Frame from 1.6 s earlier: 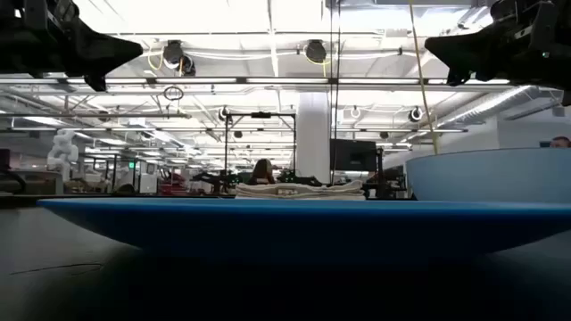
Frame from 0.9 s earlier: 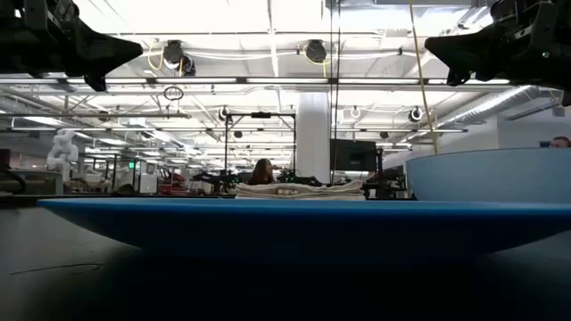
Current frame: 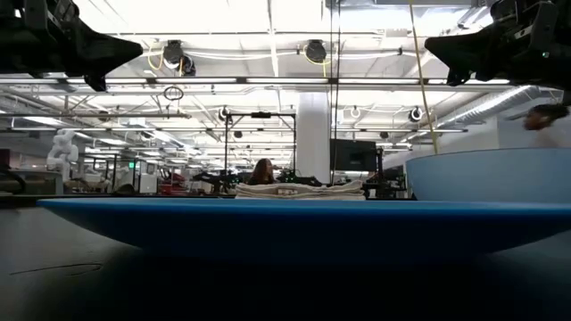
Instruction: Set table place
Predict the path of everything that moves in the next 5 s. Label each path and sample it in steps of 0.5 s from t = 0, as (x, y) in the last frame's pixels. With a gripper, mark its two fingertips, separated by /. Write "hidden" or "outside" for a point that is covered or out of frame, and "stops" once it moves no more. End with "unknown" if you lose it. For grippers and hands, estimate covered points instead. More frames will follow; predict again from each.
left gripper: (142, 48)/(142, 51) (142, 48)/(142, 51) (142, 48)/(142, 51) (142, 48)/(142, 51) (142, 48)/(142, 51) (142, 48)/(142, 51) (142, 46)/(142, 49) (141, 43)/(141, 46) (138, 31)/(138, 34) (134, 16)/(134, 20) (132, 10)/(133, 13)
right gripper: (426, 42)/(426, 45) (426, 42)/(426, 45) (426, 42)/(426, 45) (426, 42)/(426, 45) (426, 42)/(426, 45) (426, 42)/(426, 45) (426, 42)/(426, 45) (425, 43)/(425, 47) (421, 46)/(420, 54) (417, 48)/(415, 63) (426, 72)/(423, 83)

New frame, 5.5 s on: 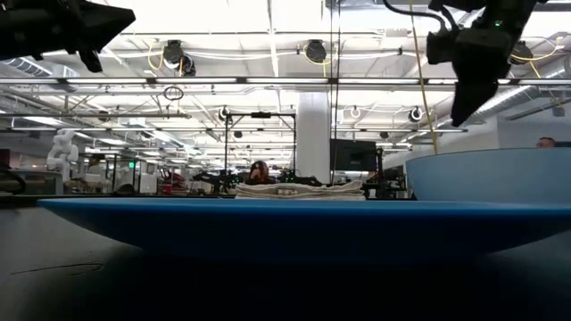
light blue bowl: (509, 187) (509, 187) (509, 187) (509, 187) (509, 187) (508, 182) (482, 153) (446, 95) (414, 55) (380, 42) (344, 63)
right gripper: (455, 126)/(452, 120) (490, 146)/(484, 142) (505, 173)/(495, 168) (510, 187)/(499, 182) (511, 191)/(501, 187) (502, 183)/(498, 181) (479, 154)/(475, 153) (447, 99)/(444, 99) (418, 56)/(416, 59) (387, 41)/(385, 45) (353, 59)/(352, 62)

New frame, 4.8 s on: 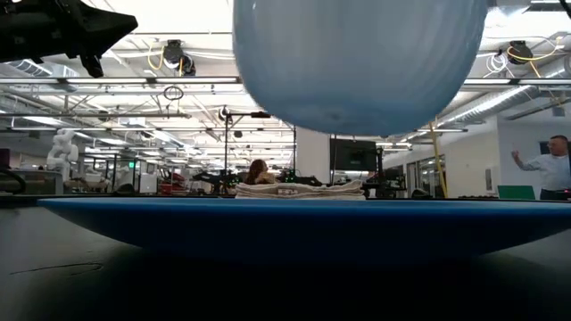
light blue bowl: (360, 50) (329, 72) (328, 67) (328, 124) (331, 145) (329, 141) stops
left gripper: (137, 20)/(137, 23) (137, 20)/(137, 23) (137, 21)/(137, 24) (137, 22)/(137, 25) (137, 23)/(137, 26) (137, 24)/(137, 28) (137, 24)/(137, 28) (137, 24)/(137, 28) (138, 25)/(138, 29) (139, 31)/(139, 34) (160, 50)/(159, 53)
right gripper: (368, 46)/(367, 50) (338, 67)/(338, 70) (337, 60)/(337, 63) (335, 116)/(335, 119) (336, 139)/(336, 140) (334, 136)/(334, 138) (330, 132)/(330, 134) (327, 125)/(330, 132) (321, 112)/(327, 123) (301, 74)/(309, 87) (310, 71)/(317, 83)

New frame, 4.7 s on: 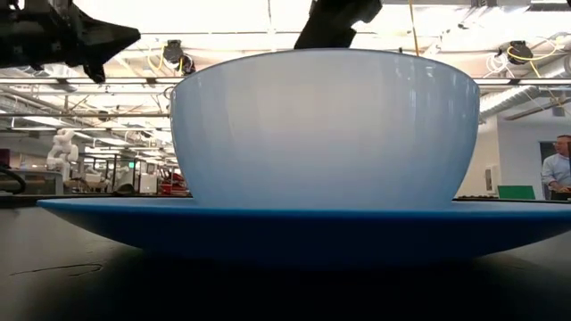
left gripper: (139, 33)/(139, 37) (174, 61)/(173, 64) (209, 88)/(207, 91) (239, 114)/(234, 116) (247, 134)/(235, 136) (266, 138)/(242, 140) (275, 160)/(250, 160) (277, 173)/(253, 173) (276, 186)/(256, 186) (268, 190)/(263, 190) (268, 189)/(263, 189)
right gripper: (293, 59)/(302, 73) (322, 79)/(328, 90) (351, 98)/(354, 106) (377, 115)/(378, 120) (389, 121)/(389, 125) (393, 122)/(393, 126) stops

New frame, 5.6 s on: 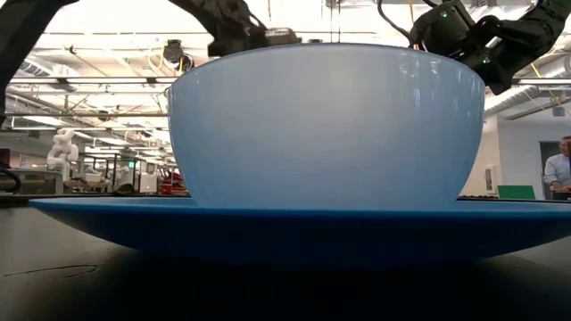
fork with wooden handle: hidden hidden hidden (87, 91) (78, 108) (62, 137) (46, 166) (41, 179) (38, 186) (37, 198) (37, 211)
left gripper: (263, 146)/(258, 146) (244, 118)/(237, 118) (188, 108)/(177, 113) (133, 98)/(117, 107) (85, 111)/(71, 120) (43, 139)/(36, 145) (0, 168)/(0, 169) (0, 179)/(0, 181) (0, 187)/(0, 189) (0, 198)/(0, 199) (0, 210)/(0, 210)

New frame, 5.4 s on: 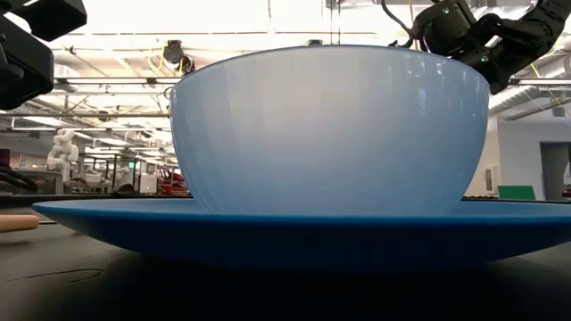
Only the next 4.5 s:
left gripper: (0, 220)/(0, 219) (0, 207)/(0, 209) (33, 158)/(30, 161) (89, 90)/(79, 94) (171, 25)/(165, 28) (193, 9)/(190, 13) (194, 42)/(191, 46) (186, 64)/(184, 67) (174, 62)/(173, 65) (162, 60)/(162, 63)
right gripper: (392, 119)/(392, 123) (392, 119)/(392, 123) (392, 119)/(392, 123) (392, 119)/(392, 123) (390, 117)/(390, 121) (376, 93)/(376, 97) (386, 89)/(386, 93) (399, 94)/(399, 98) (409, 93)/(409, 97) (419, 93)/(419, 96)

